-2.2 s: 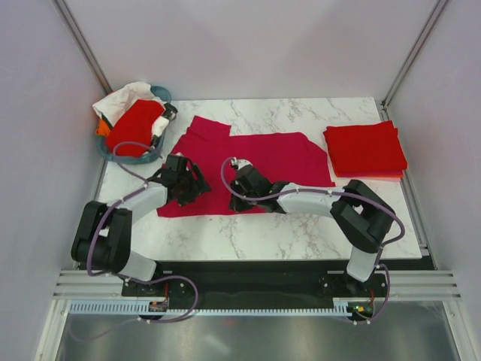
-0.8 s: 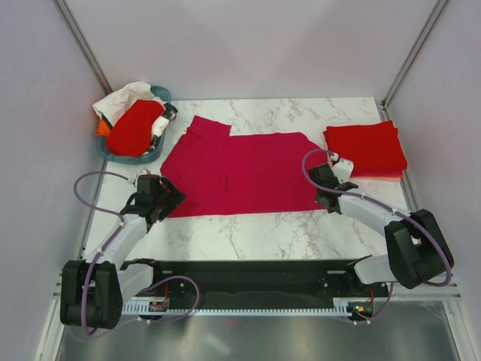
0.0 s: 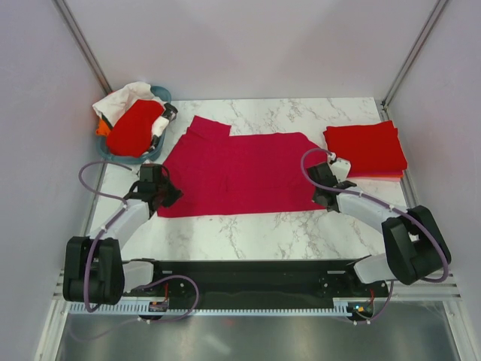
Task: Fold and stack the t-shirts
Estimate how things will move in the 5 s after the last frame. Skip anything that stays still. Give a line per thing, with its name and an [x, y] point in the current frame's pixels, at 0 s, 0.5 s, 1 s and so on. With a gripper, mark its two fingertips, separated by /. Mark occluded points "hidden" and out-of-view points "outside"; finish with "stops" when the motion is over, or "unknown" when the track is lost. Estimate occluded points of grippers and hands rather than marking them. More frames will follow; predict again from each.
robot's left gripper: [181, 194]/[181, 194] [182, 206]/[182, 206] [178, 214]/[178, 214] [173, 203]/[175, 200] [190, 160]/[203, 149] [199, 135]/[213, 126] [207, 138]/[220, 130] [212, 141]/[226, 134] stops
robot's right gripper: [323, 199]/[323, 199] [321, 201]/[321, 201] [325, 212]/[325, 212] [322, 190]/[326, 192] [313, 144]/[328, 150] [304, 144]/[319, 146] [309, 149]/[311, 149] [298, 154]/[301, 154] [295, 163]/[305, 164] [306, 147]/[316, 151] [302, 156]/[310, 159]

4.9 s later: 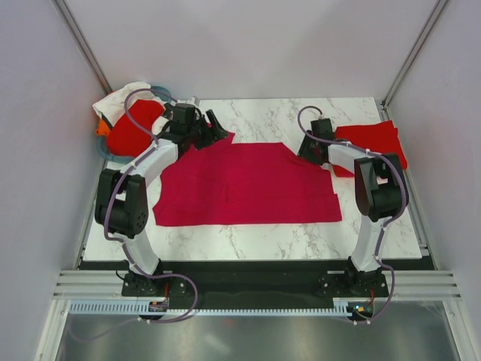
robot's left gripper: [214, 142]/[228, 135] [214, 142]/[228, 135] [211, 128]/[226, 122] [208, 132]/[223, 125] [193, 126]/[211, 119] [192, 128]/[207, 123] [201, 126]/[205, 125] [204, 127]/[204, 127] [201, 114]/[201, 114] [201, 124]/[201, 124] [193, 137]/[193, 137]
robot's right gripper: [300, 156]/[311, 160] [307, 155]/[307, 155] [315, 138]/[315, 138] [318, 141]/[318, 141] [319, 142]/[319, 142] [320, 142]/[320, 142] [320, 143]/[320, 143] [320, 142]/[320, 142] [323, 136]/[323, 136] [324, 145]/[324, 145] [332, 151]/[332, 151]

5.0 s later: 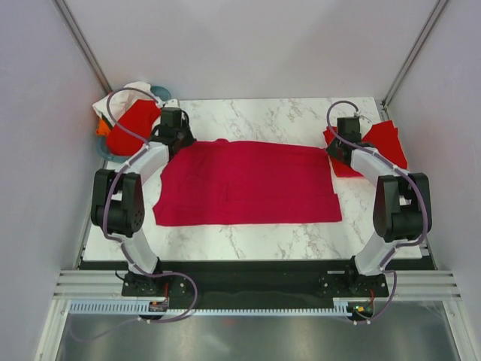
crimson t-shirt: [247, 183] [247, 184] [247, 187] [247, 191] [247, 193] stops
robot's left gripper: [192, 137]/[192, 137] [181, 138]/[181, 138] [177, 144]/[177, 144] [177, 155]/[177, 155] [177, 169]/[177, 169] [174, 183]/[176, 182] [170, 188]/[180, 183] [176, 177]/[188, 171] [179, 171]/[188, 165] [178, 183]/[185, 177] [178, 183]/[184, 177]
robot's right gripper: [332, 152]/[332, 152] [333, 153]/[333, 153] [334, 159]/[334, 159] [335, 169]/[335, 169] [336, 176]/[336, 176] [336, 183]/[341, 188] [336, 174]/[343, 179] [292, 175]/[297, 177] [226, 173]/[233, 174] [214, 183]/[220, 184] [221, 196]/[221, 196]

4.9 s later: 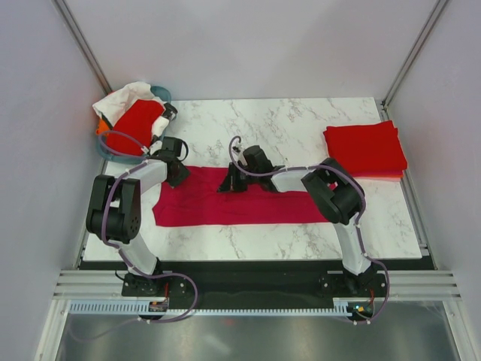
robot's left gripper: [178, 183]/[184, 177] [176, 184]/[182, 179] [176, 185]/[182, 179] [175, 186]/[182, 180] [175, 186]/[182, 181] [175, 186]/[182, 181] [177, 178]/[184, 172] [182, 203]/[189, 197] [184, 205]/[191, 199] [184, 205]/[191, 199] [180, 202]/[187, 195]
robot's right gripper: [218, 192]/[218, 192] [221, 198]/[228, 199] [205, 179]/[213, 178] [196, 194]/[202, 192] [201, 196]/[201, 196] [204, 209]/[212, 206] [214, 199]/[219, 198] [214, 203]/[220, 204] [218, 208]/[223, 209] [221, 209]/[221, 209] [227, 204]/[227, 204]

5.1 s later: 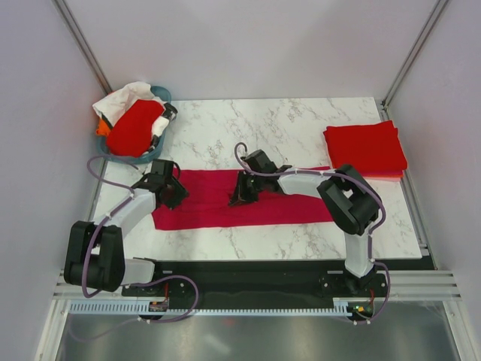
robot's left gripper: [180, 202]/[187, 195] [176, 197]/[182, 191] [176, 199]/[182, 192] [178, 206]/[183, 200] [179, 206]/[184, 201] [184, 207]/[189, 200] [190, 208]/[195, 202] [180, 204]/[187, 197] [177, 206]/[184, 198] [181, 198]/[188, 191] [184, 197]/[190, 191]
robot's right gripper: [230, 205]/[230, 205] [225, 203]/[229, 203] [203, 205]/[209, 202] [198, 185]/[198, 185] [194, 200]/[194, 200] [192, 202]/[192, 202] [193, 201]/[193, 201] [192, 201]/[192, 201] [194, 201]/[198, 200] [211, 203]/[217, 203] [211, 207]/[217, 209]

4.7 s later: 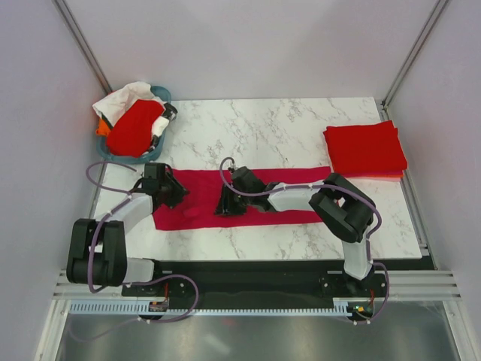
robot's right gripper: [215, 213]/[222, 214] [212, 205]/[218, 207] [213, 207]/[219, 205] [204, 215]/[210, 205] [197, 223]/[201, 214] [192, 217]/[197, 207] [193, 214]/[197, 206] [195, 209]/[195, 209] [193, 208]/[197, 202] [193, 207]/[194, 206] [195, 213]/[199, 206]

